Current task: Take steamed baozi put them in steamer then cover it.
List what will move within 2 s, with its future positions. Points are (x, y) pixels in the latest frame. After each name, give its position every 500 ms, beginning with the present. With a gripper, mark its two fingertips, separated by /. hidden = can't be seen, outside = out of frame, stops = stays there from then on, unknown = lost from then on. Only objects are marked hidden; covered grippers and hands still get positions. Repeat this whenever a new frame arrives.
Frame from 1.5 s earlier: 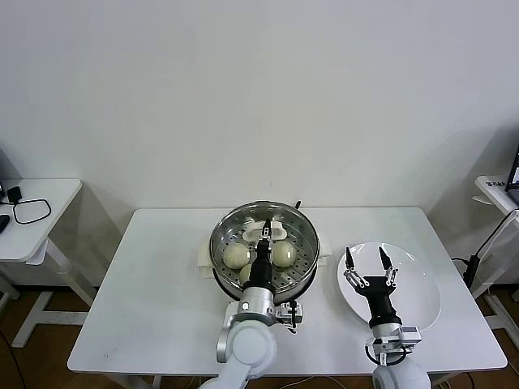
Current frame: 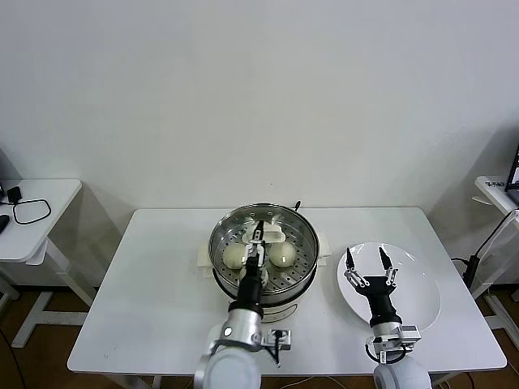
robot's left gripper: (265, 222)/(266, 240) (208, 226)/(232, 248) (155, 245)/(194, 256) (140, 254)/(180, 262) (136, 256)/(176, 263)
robot's right gripper: (384, 250)/(351, 250) (390, 247)/(356, 247) (389, 240)/(354, 241) stops

